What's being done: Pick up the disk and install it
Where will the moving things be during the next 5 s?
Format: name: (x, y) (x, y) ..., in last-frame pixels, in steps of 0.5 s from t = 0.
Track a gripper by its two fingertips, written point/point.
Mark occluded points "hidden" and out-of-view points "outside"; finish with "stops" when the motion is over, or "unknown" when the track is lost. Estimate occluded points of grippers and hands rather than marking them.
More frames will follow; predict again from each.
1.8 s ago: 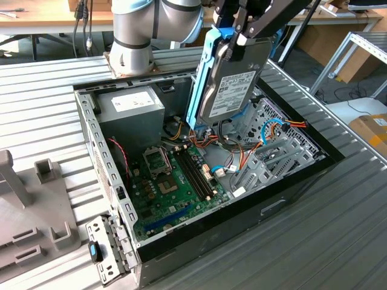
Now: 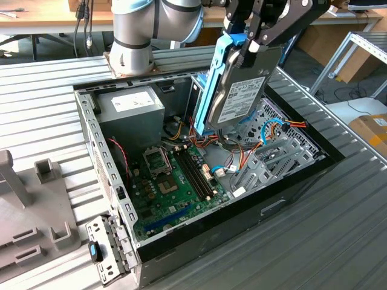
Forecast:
hard disk in blue caddy: (241, 84) (243, 86) (246, 88) (249, 90) (250, 91) (253, 93) (253, 94) (253, 94) (256, 93) (258, 93) (261, 93)
gripper: (230, 52)/(243, 65) (234, 54)/(247, 67) (236, 56)/(249, 69) (238, 57)/(251, 70) (241, 59)/(254, 72) (243, 60)/(256, 74) (243, 61)/(257, 75) (244, 61)/(257, 75) (251, 60)/(265, 73) stops

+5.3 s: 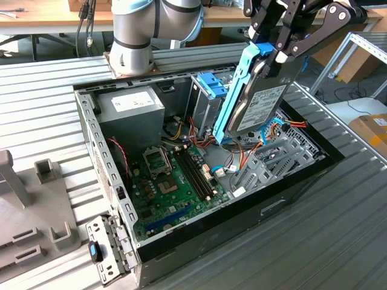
hard disk in blue caddy: (262, 93) (264, 94) (265, 94) (266, 95) (267, 95) (270, 97) (273, 97) (274, 97) (275, 97) (276, 97) (278, 98)
gripper: (253, 61)/(267, 74) (255, 61)/(269, 75) (255, 61)/(269, 75) (256, 62)/(270, 75) (258, 63)/(272, 76) (261, 64)/(275, 78) (263, 64)/(278, 78) (266, 64)/(280, 77) (267, 64)/(281, 77) (268, 64)/(282, 78) (270, 66)/(285, 79)

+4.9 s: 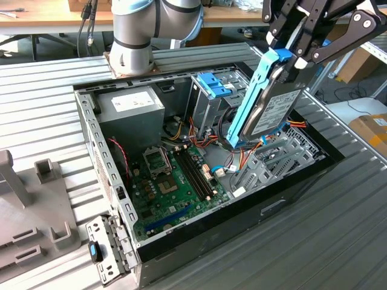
hard disk in blue caddy: (278, 98) (279, 98) (280, 98) (283, 98) (286, 97) (288, 97) (290, 96) (291, 96) stops
gripper: (270, 66)/(284, 79) (271, 66)/(285, 79) (271, 66)/(286, 79) (275, 65)/(289, 79) (280, 65)/(294, 78) (282, 64)/(297, 77) (285, 64)/(299, 77) stops

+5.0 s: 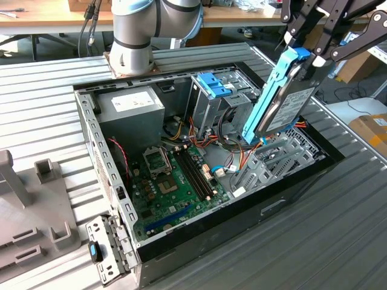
hard disk in blue caddy: (293, 95) (297, 98) (301, 98) (306, 97) (313, 96) (315, 96) (316, 96) (316, 98) (317, 102) (317, 104) (317, 105)
gripper: (287, 64)/(301, 76) (290, 66)/(304, 78) (294, 66)/(309, 79) (302, 66)/(317, 78) (309, 65)/(323, 77) (311, 65)/(326, 77) (312, 65)/(326, 77) (315, 66)/(329, 78) (314, 71)/(329, 83) (314, 75)/(328, 87) (313, 76)/(327, 88)

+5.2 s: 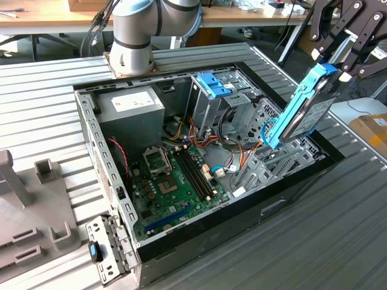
hard disk in blue caddy: (316, 106) (315, 108) (313, 110) (312, 112) (311, 113) (310, 114) (309, 115) (309, 115) (310, 115) (310, 115) (308, 117)
gripper: (313, 77)/(327, 89) (313, 77)/(327, 89) (312, 80)/(326, 92) (309, 84)/(323, 96) (308, 87)/(321, 99) (306, 88)/(319, 100) (305, 88)/(319, 100) (306, 88)/(319, 100) (307, 88)/(320, 100) (308, 87)/(321, 99) (306, 91)/(319, 102)

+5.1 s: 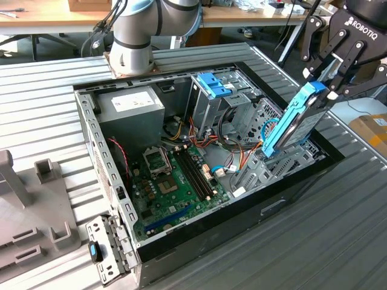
hard disk in blue caddy: (308, 118) (307, 119) (306, 120) (305, 120) (304, 121) (304, 121) (303, 122) (302, 123) (302, 123) (300, 125) (298, 127)
gripper: (305, 91)/(318, 103) (304, 94)/(316, 105) (303, 94)/(316, 106) (302, 95)/(314, 107) (301, 97)/(313, 108) (300, 97)/(312, 109) (299, 97)/(312, 108) (299, 98)/(311, 110) (298, 99)/(310, 111) (297, 101)/(308, 113) (294, 104)/(306, 116)

